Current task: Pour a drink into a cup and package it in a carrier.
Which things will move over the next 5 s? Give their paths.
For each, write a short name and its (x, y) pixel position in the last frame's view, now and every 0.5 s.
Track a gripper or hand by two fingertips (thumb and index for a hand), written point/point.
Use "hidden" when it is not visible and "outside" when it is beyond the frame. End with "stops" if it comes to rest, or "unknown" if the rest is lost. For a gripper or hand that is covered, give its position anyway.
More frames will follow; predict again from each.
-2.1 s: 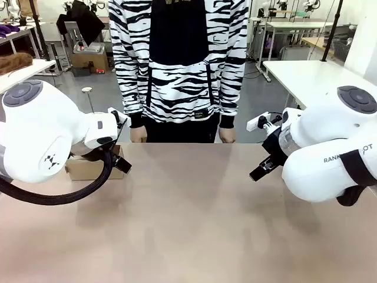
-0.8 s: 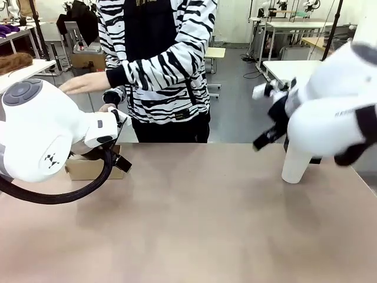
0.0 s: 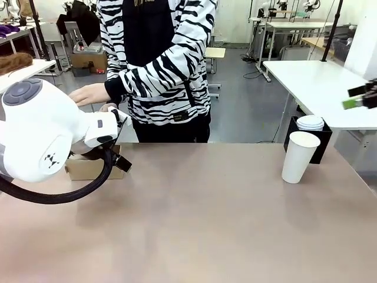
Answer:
glass French press: (96, 134) (96, 134) (96, 134) hidden hidden hidden hidden hidden hidden hidden (129, 100)
hand on the left: (107, 111)/(99, 118) (107, 111)/(99, 118) (107, 111)/(99, 118) (107, 111)/(99, 119) outside outside outside outside outside outside (121, 77)/(119, 87)
hand on the right: (78, 102)/(67, 98) (81, 105)/(70, 102) (82, 106)/(70, 103) (83, 108)/(71, 105) (84, 110)/(72, 107) (86, 112)/(74, 109) (88, 115)/(77, 113) (89, 115)/(77, 114) (97, 107)/(85, 106) (115, 85)/(102, 85) (127, 72)/(115, 73)
robot's right gripper: (348, 95)/(343, 104) (353, 108)/(353, 118) (357, 110)/(356, 120) (351, 137)/(352, 149) (327, 153)/(327, 167) (323, 149)/(320, 162) (318, 152)/(316, 164) (307, 152)/(305, 164) (296, 151)/(292, 162) (289, 151)/(286, 161) (289, 151)/(287, 160)

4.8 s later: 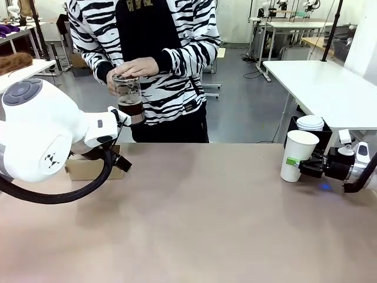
white paper cup: (298, 156) (299, 155) (269, 134) (237, 128) (223, 131) stops
glass French press: (129, 100) (130, 101) (141, 90) (161, 87) (185, 92) (195, 97) (196, 100) (196, 102) (197, 101) (197, 102) (195, 105)
hand on the left: (120, 77)/(118, 87) (122, 77)/(120, 87) (135, 67)/(132, 77) (154, 62)/(152, 75) (178, 69)/(175, 81) (192, 74)/(190, 86) (200, 75)/(195, 87) (206, 76)/(200, 88) (210, 76)/(203, 87) (205, 77)/(200, 89) (196, 81)/(192, 93)
hand on the right: (125, 71)/(113, 73) (128, 73)/(117, 74) (146, 61)/(133, 61) (170, 56)/(160, 57) (191, 56)/(192, 66) (203, 61)/(210, 74) (206, 66)/(214, 81) (208, 70)/(217, 85) (209, 70)/(219, 86) (206, 70)/(215, 85) (200, 70)/(209, 84)
robot's right gripper: (289, 151)/(287, 160) (291, 149)/(288, 159) (274, 129)/(272, 137) (228, 122)/(222, 128) (217, 128)/(212, 134) stops

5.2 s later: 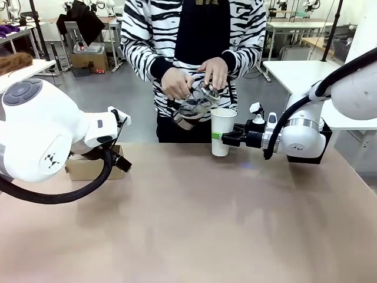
glass French press: (195, 106) (167, 113) (134, 125) (112, 136) hidden hidden hidden hidden hidden hidden hidden
white plastic lid: hidden hidden hidden hidden hidden hidden hidden hidden (233, 98) (224, 113) (224, 114)
hand on the left: (192, 82)/(188, 95) (161, 89)/(158, 100) (132, 98)/(127, 107) (110, 107)/(105, 115) (131, 139)/(127, 145) (165, 140)/(160, 147) (188, 135)/(185, 142) (201, 133)/(205, 142) (208, 145)/(211, 155) (213, 148)/(211, 156) (216, 150)/(213, 157)
hand on the right: (197, 70)/(206, 84) (165, 80)/(162, 89) (133, 93)/(123, 100) (106, 104)/(94, 110) (210, 117)/(214, 126) (280, 100)/(292, 108) (308, 109)/(320, 120) (285, 83)/(288, 92) (227, 96)/(233, 106) (215, 112)/(220, 121) (211, 109)/(213, 119)

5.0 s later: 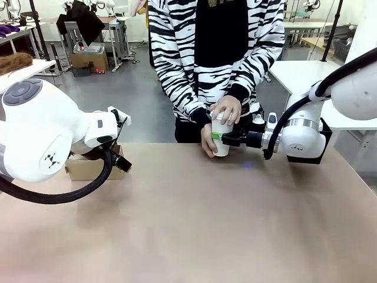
white paper cup: (223, 132) (222, 133) (222, 133) (222, 133) (225, 127) (242, 96) (268, 71) (275, 67) stops
glass French press: hidden hidden hidden hidden (120, 130) (182, 114) (266, 94) (292, 78) hidden hidden hidden
white plastic lid: (224, 114) (224, 114) (224, 114) (224, 114) (227, 107) (246, 72) (274, 38) (282, 32) stops
hand on the left: (216, 150)/(213, 157) (193, 135)/(194, 142) (154, 126)/(155, 135) (121, 119)/(118, 129) (126, 109)/(119, 116) (182, 92)/(178, 100) (247, 83)/(249, 92) outside outside outside outside
hand on the right: (211, 109)/(213, 119) (239, 112)/(242, 120) (247, 118)/(251, 125) (245, 123)/(248, 129) (247, 122)/(250, 128) (247, 119)/(250, 125) outside outside outside outside outside
robot's left gripper: (128, 170)/(108, 157) (128, 170)/(108, 157) (128, 170)/(108, 157) (128, 170)/(108, 157) (128, 169)/(108, 157) (129, 169)/(109, 156) (129, 169)/(109, 156) (129, 169)/(109, 156) (129, 169)/(109, 156) (128, 169)/(108, 156) (123, 151)/(99, 139)
robot's right gripper: (218, 129)/(212, 135) (218, 129)/(212, 136) (218, 129)/(212, 136) (218, 129)/(212, 136) (218, 126)/(213, 132) (235, 91)/(231, 96) (259, 66)/(256, 71) (263, 65)/(261, 70) stops

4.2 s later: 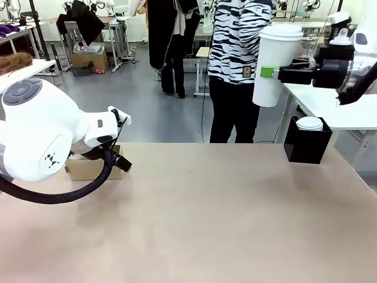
cardboard cup carrier: (94, 157) (94, 157) (94, 157) (94, 157) (94, 157) (94, 157) (94, 157) (94, 157) (94, 157) (94, 157) (95, 144)
white paper cup with lid: (75, 149) (75, 149) (75, 149) (75, 149) (75, 149) (75, 149) (75, 149) (75, 149) (75, 149) (74, 149) (73, 135)
hand on the left: outside outside outside outside (242, 82)/(240, 87) (223, 84)/(220, 89) (205, 82)/(202, 87) (197, 82)/(194, 86) (180, 86)/(178, 91) (159, 90)/(157, 96) (160, 90)/(159, 96)
hand on the right: outside outside outside outside outside outside (249, 81)/(252, 86) (244, 82)/(245, 87) (232, 84)/(234, 89) (218, 86)/(220, 90) (216, 94)/(218, 99)
robot's left gripper: (129, 169)/(109, 156) (125, 163)/(104, 151) (118, 137)/(92, 127) (95, 111)/(67, 106) (100, 117)/(72, 114) (102, 116)/(74, 115) (92, 121)/(84, 120) (85, 124)/(85, 124) (85, 125)/(85, 125) (86, 124)/(86, 124) (82, 109)/(81, 109)

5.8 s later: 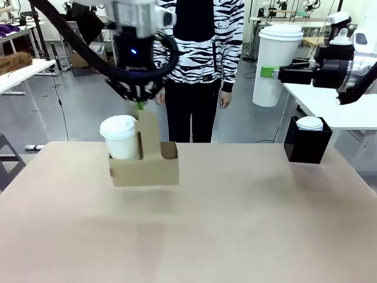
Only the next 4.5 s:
white paper cup: (275, 67) (275, 67) (275, 67) (275, 67) (275, 67) (270, 72) (252, 86) (227, 110) (220, 122) (220, 124)
white plastic lid: (282, 32) (282, 32) (282, 32) (282, 32) (282, 32) (276, 38) (257, 54) (230, 81) (223, 96) (223, 98)
cardboard cup carrier: (145, 155) (178, 178) (188, 185) (187, 191) stops
white paper cup with lid: (123, 146) (158, 168) (168, 176) (168, 182) (168, 184) stops
hand on the left: (163, 99)/(161, 105) outside (164, 119)/(161, 124) (170, 123)/(167, 129) (162, 139)/(159, 145) (164, 141)/(161, 147) (166, 142)/(162, 148) (170, 140)/(166, 147) (176, 138)/(172, 144) (177, 137)/(173, 143)
hand on the right: (220, 104)/(221, 108) (220, 111)/(222, 116) (231, 119)/(232, 124) (240, 128)/(241, 134) (236, 133)/(235, 139) (238, 136)/(238, 141) (240, 138)/(242, 143) (244, 139)/(246, 144) stops
robot's left gripper: (141, 112)/(140, 112) (181, 137)/(181, 137) (190, 146)/(190, 146) (189, 155)/(188, 155) (189, 156)/(189, 156) (198, 152)/(181, 152) (182, 126)/(153, 123) (119, 115)/(97, 103) (114, 119)/(96, 107) (109, 128)/(93, 117)
robot's right gripper: (263, 65)/(261, 71) (263, 65)/(261, 71) (263, 65)/(261, 71) (263, 65)/(261, 71) (263, 65)/(261, 71) (263, 65)/(261, 71) (238, 84)/(241, 91) (209, 112)/(215, 125) (208, 117)/(214, 130) (202, 126)/(210, 139)

